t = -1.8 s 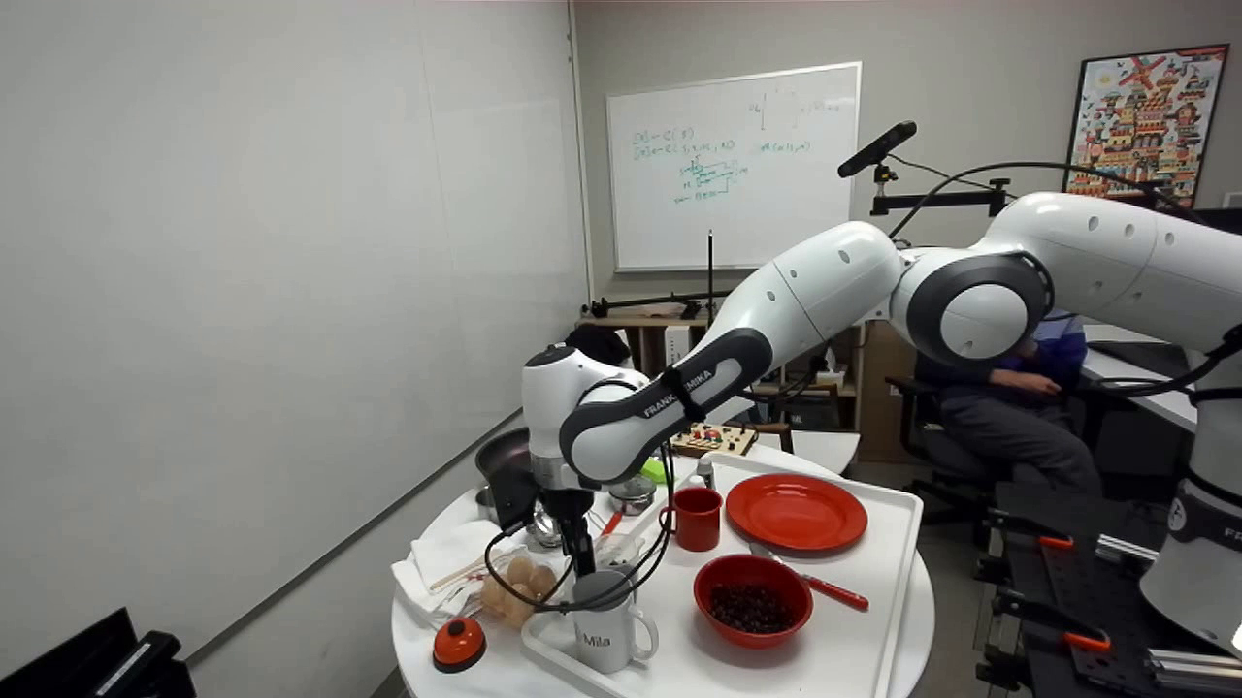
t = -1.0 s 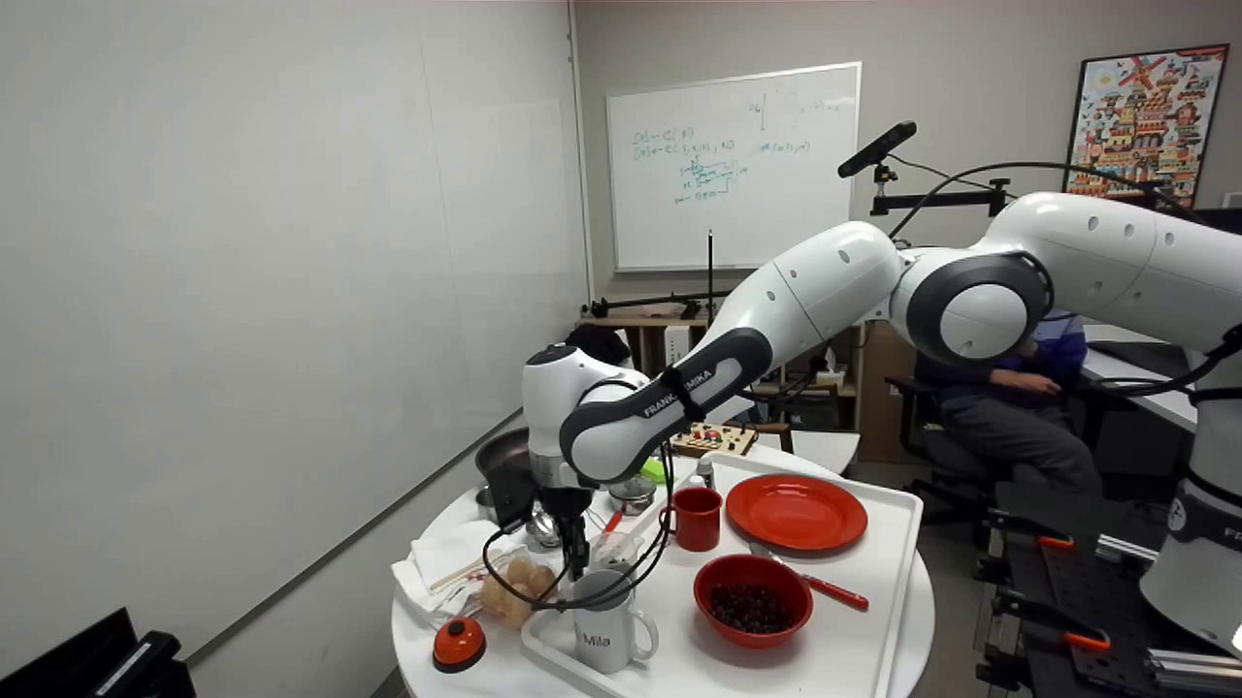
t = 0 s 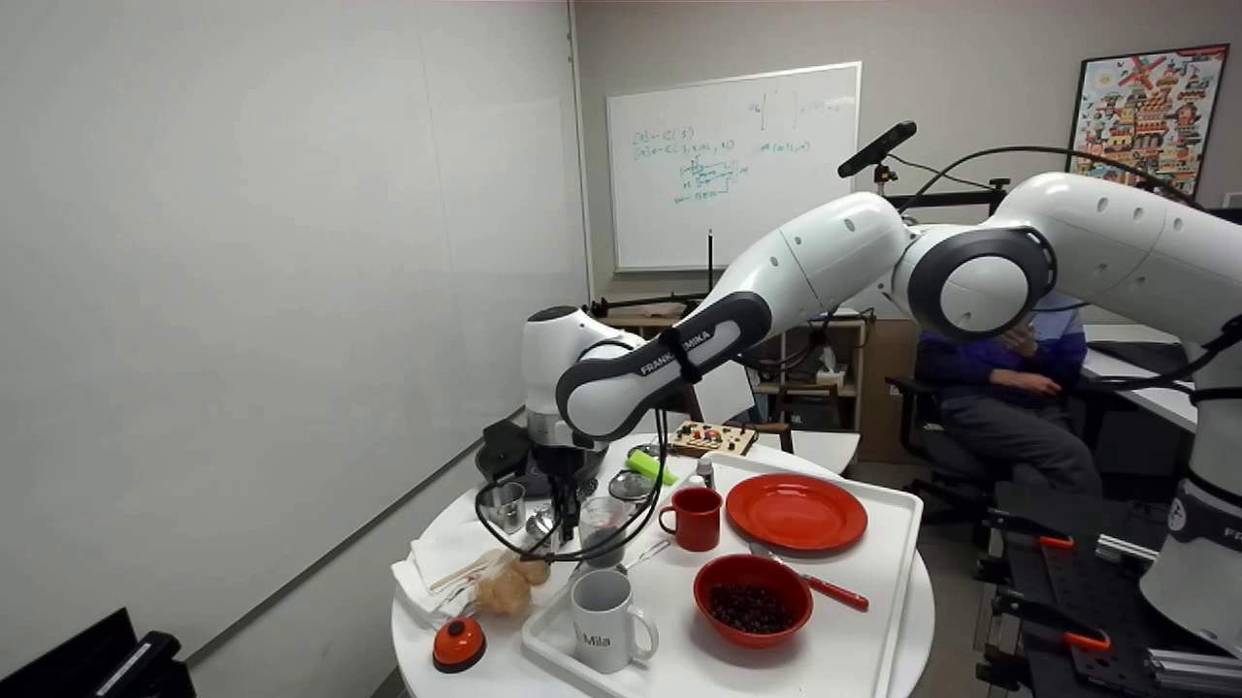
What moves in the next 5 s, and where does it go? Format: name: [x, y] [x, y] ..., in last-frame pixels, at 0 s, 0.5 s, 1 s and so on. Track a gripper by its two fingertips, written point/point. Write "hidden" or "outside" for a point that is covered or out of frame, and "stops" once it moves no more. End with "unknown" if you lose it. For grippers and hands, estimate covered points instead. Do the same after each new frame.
clear plastic measuring cup: [603, 531] [621, 536] [634, 538] [649, 541] [667, 545] [685, 549] [684, 563] [680, 561] [686, 561] stops
gripper: [568, 537]/[564, 527] [588, 539]/[584, 529] [600, 543]/[596, 533] [616, 533]/[612, 523] [632, 507]/[627, 496] [651, 538]/[645, 527] [641, 559]/[635, 548] [644, 543]/[639, 535] [657, 541]/[650, 533] [661, 556]/[650, 548] [676, 531]/[664, 525]

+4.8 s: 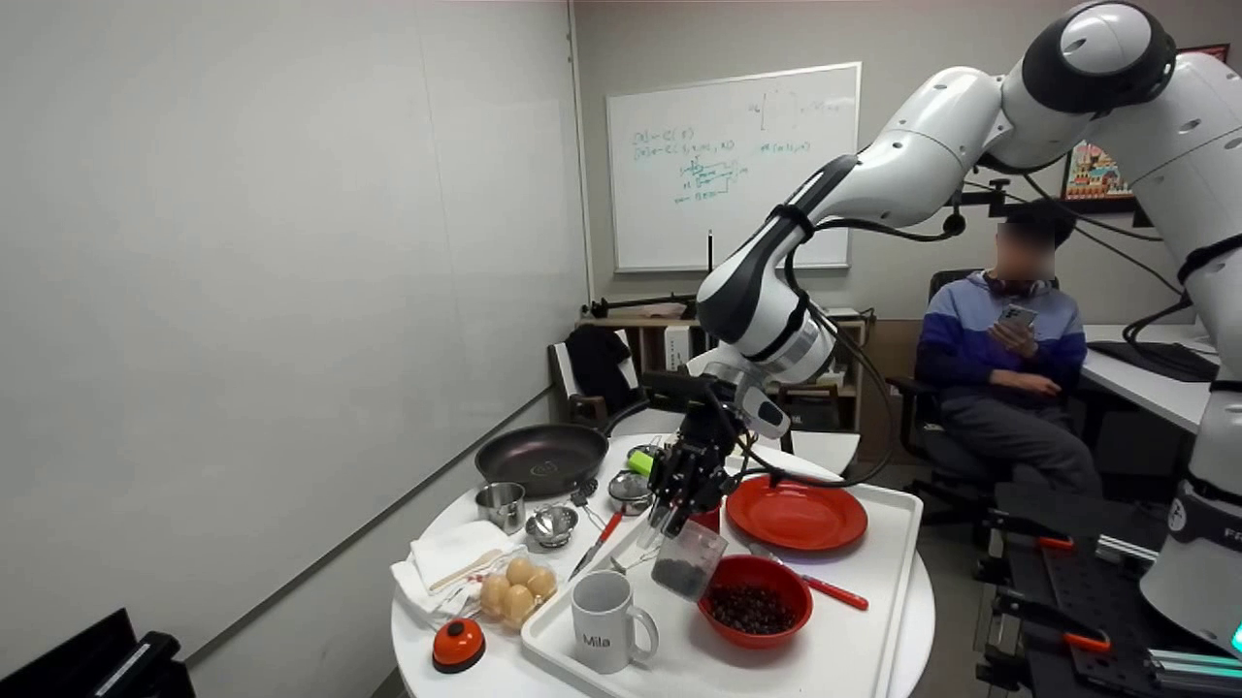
clear plastic measuring cup: [687, 558] [703, 556] [719, 554] [728, 537] [726, 523] [724, 517] [722, 511] [723, 507] [723, 503] stops
gripper: [666, 537]/[654, 530] [696, 530]/[682, 527] [712, 529]/[697, 528] [719, 501]/[703, 502] [720, 484]/[704, 485] [719, 478]/[703, 479] [723, 470]/[706, 470] [726, 466]/[708, 467] [728, 461]/[710, 462] stops

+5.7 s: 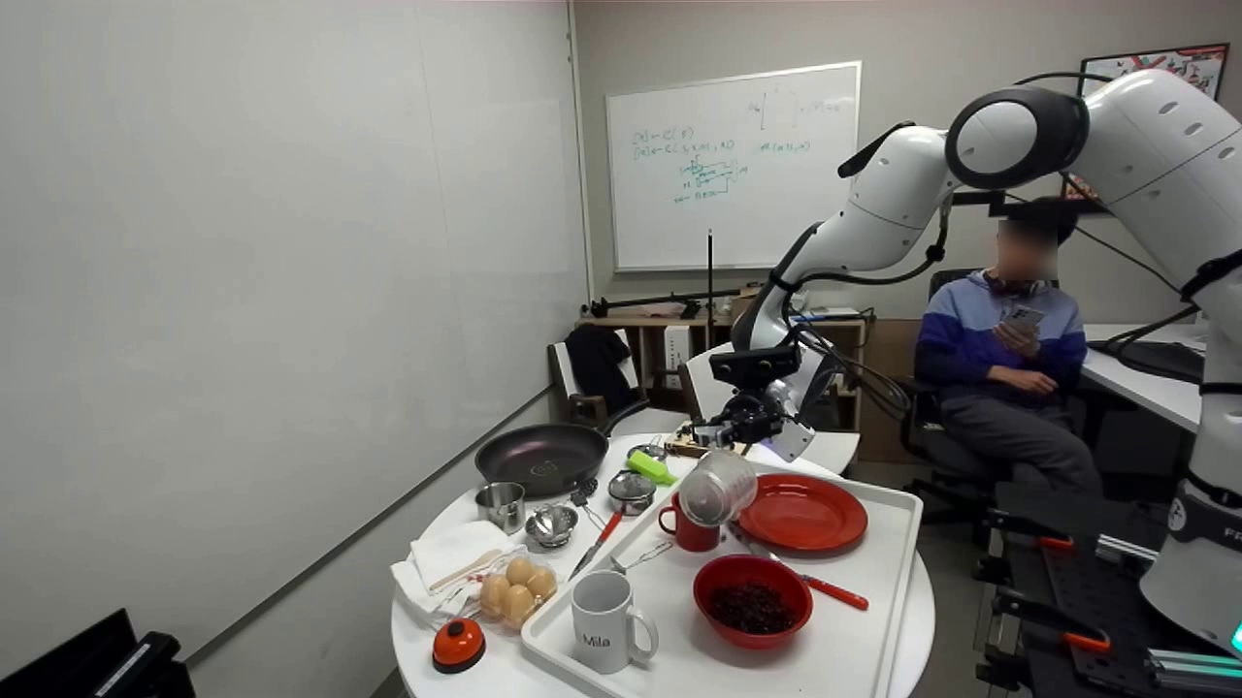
clear plastic measuring cup: [718, 487] [711, 506] [714, 541] [712, 561] [708, 562] [701, 555] [691, 539] [681, 523] [673, 517] [668, 524] [669, 543]
gripper: [722, 446]/[705, 446] [713, 465]/[696, 465] [707, 504]/[691, 505] [700, 537]/[685, 536] [690, 544]/[677, 540] [685, 545]/[671, 540] [683, 538]/[669, 533] [658, 525]/[646, 517] [646, 517]/[637, 508] [639, 529]/[631, 519] [642, 555]/[632, 546]

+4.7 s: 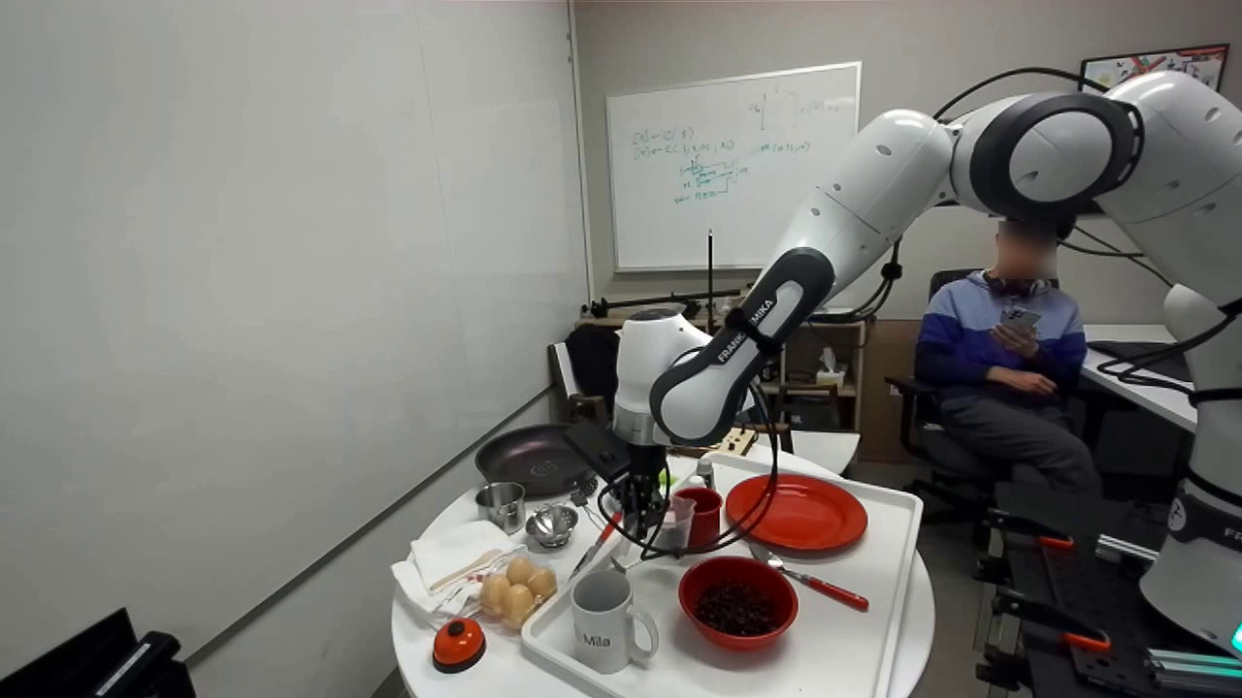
clear plastic measuring cup: [666, 527] [671, 556] [671, 563] stops
gripper: [638, 538]/[629, 528] [644, 571]/[635, 562] [656, 583]/[630, 561] [660, 579]/[626, 548] [650, 524]/[620, 495] [653, 496]/[637, 466] [671, 470]/[669, 440] [677, 482]/[676, 451] [682, 504]/[680, 472] stops

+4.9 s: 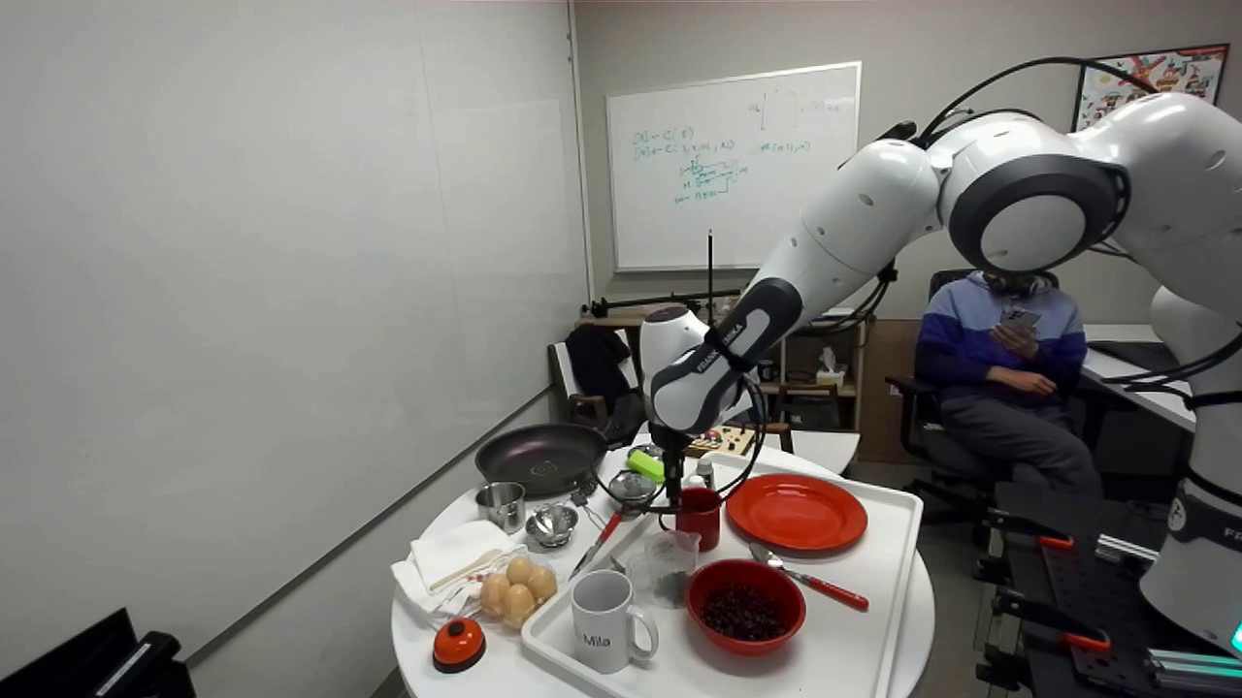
red mug: [695, 518] [695, 518] [695, 518] [695, 517] [694, 511] [692, 494] [687, 485] [678, 487] [677, 509] [686, 515] [694, 488]
gripper: [675, 506]/[676, 473] [673, 515]/[674, 484] [666, 521]/[666, 494] [664, 515]/[664, 505] [664, 507]/[664, 502] [663, 488]/[663, 484] [655, 482]/[653, 476] [640, 484]/[638, 478] [638, 515]/[636, 509] [652, 514]/[650, 508] [659, 479]/[656, 474]

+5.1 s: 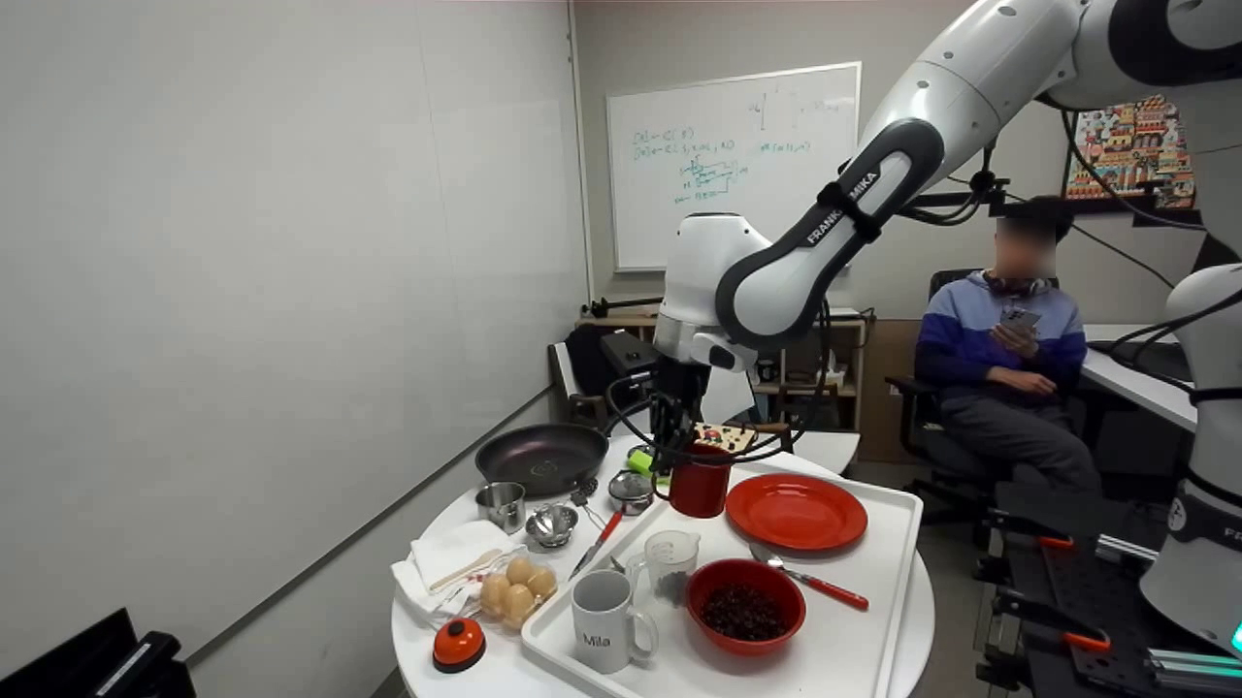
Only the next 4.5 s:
red mug: [697, 481] [701, 506] [709, 529] [741, 540] [778, 552] [780, 550] [756, 524] [746, 505] [751, 502] [758, 502]
gripper: [660, 475]/[657, 470] [663, 499]/[659, 494] [673, 514]/[668, 511] [713, 524]/[705, 524] [751, 532]/[741, 534] [754, 526]/[744, 530] [731, 494]/[721, 498] [724, 467]/[715, 471] [730, 467]/[720, 471] [739, 462]/[729, 467]

